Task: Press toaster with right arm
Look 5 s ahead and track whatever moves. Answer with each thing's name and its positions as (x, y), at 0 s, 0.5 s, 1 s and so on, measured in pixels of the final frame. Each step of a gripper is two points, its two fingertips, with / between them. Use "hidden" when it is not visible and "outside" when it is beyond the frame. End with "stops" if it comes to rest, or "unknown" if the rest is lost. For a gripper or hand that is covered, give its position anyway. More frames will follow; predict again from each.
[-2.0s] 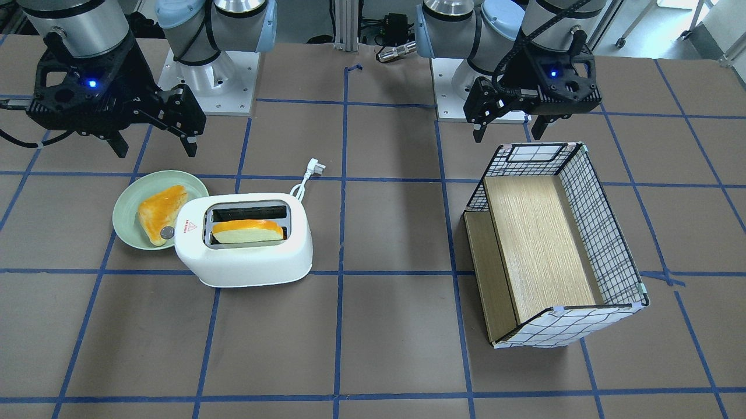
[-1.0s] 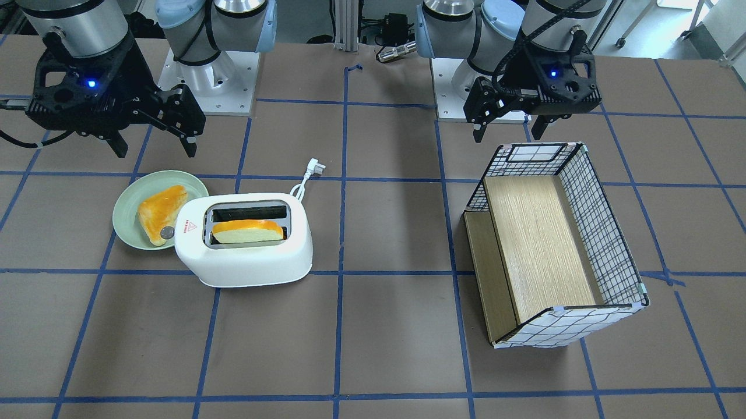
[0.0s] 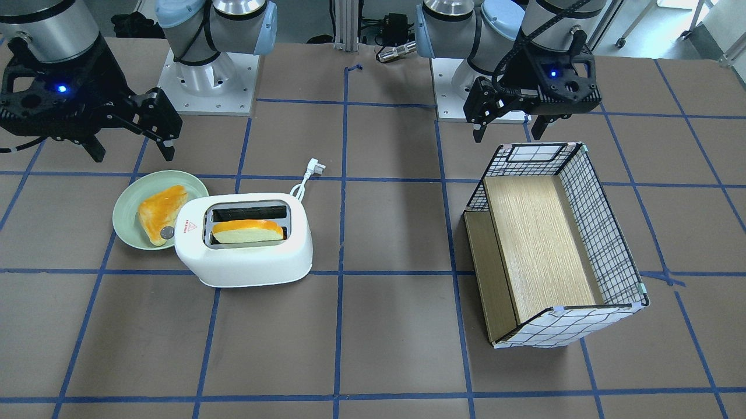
robot's right gripper: (170, 155)/(99, 157) (133, 165)/(68, 172) (154, 182)/(119, 191) (148, 206)/(136, 209) (148, 219)/(145, 220) (157, 225)/(156, 225) (162, 227)/(162, 227) (164, 221)/(164, 221) (169, 219)/(169, 219) (173, 223)/(173, 223) (177, 223)/(177, 223)

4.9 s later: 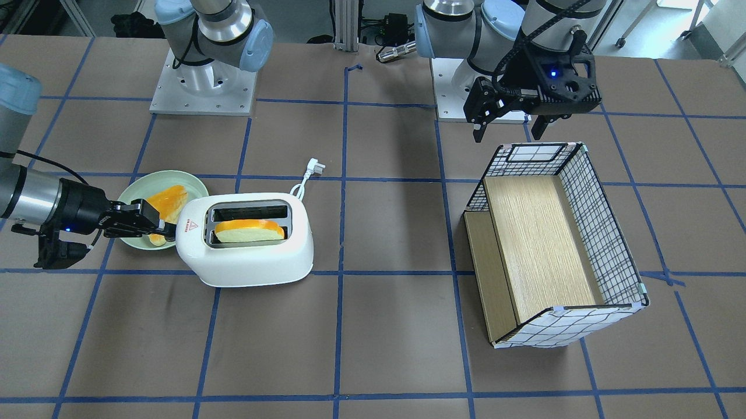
bread slice with orange crust: (249, 235) (251, 232) (251, 229) (249, 227) (248, 225) (246, 221) stops
robot's right gripper: (176, 224)/(176, 224) (183, 220)/(182, 220) (182, 229)/(182, 229) (182, 236)/(181, 236) (179, 237)/(179, 237) (167, 231)/(167, 231) (148, 210)/(148, 210) (102, 180)/(101, 180) (45, 153)/(45, 153) (19, 142)/outside (74, 143)/(0, 131)

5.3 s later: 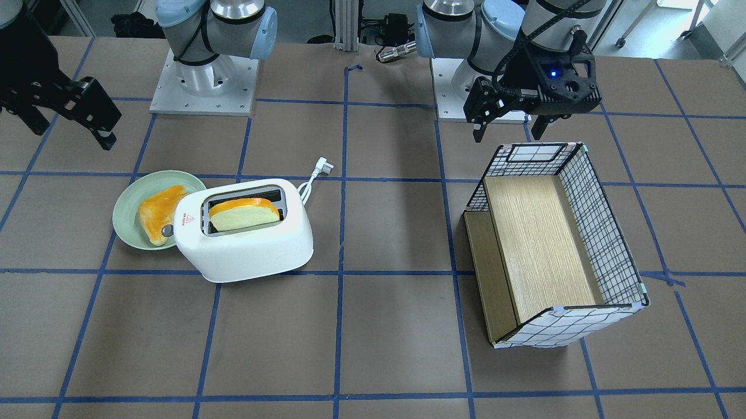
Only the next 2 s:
robot's right gripper: (110, 147)/(37, 132) (164, 155)/(92, 146) (177, 155)/(105, 152) (181, 154)/(110, 150) (188, 154)/(117, 150)

